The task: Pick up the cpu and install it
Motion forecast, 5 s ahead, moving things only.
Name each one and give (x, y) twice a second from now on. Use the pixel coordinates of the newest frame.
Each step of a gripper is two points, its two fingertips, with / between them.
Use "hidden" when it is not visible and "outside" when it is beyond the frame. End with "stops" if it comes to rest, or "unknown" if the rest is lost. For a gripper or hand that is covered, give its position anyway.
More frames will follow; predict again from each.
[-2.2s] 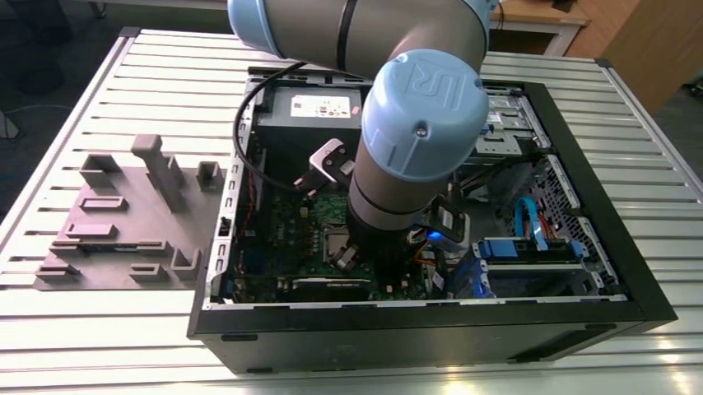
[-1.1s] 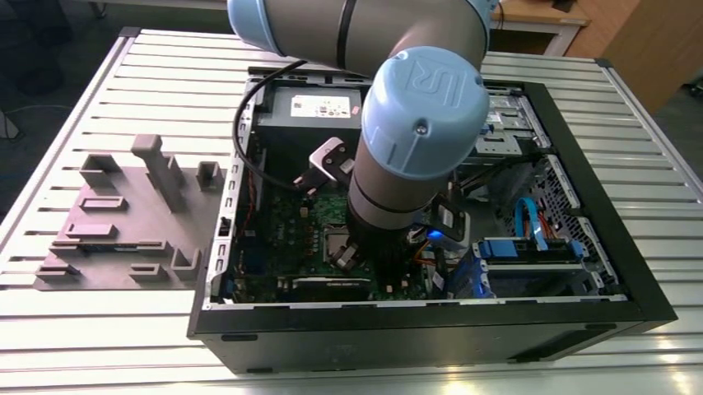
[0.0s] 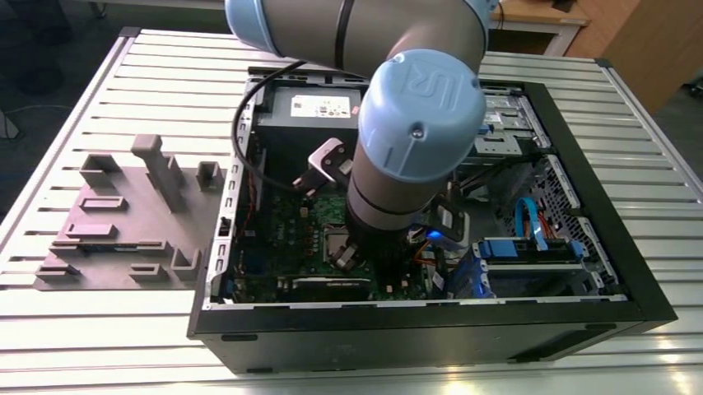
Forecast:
gripper: (369, 256)/(369, 256) (369, 255)/(369, 255) (369, 253)/(369, 253) (369, 252)/(369, 252) (370, 250)/(369, 250) (370, 246)/(370, 246) (370, 245)/(370, 245) (369, 245)/(369, 245) (369, 245)/(369, 245) (371, 239)/(371, 239) (372, 232)/(372, 232)

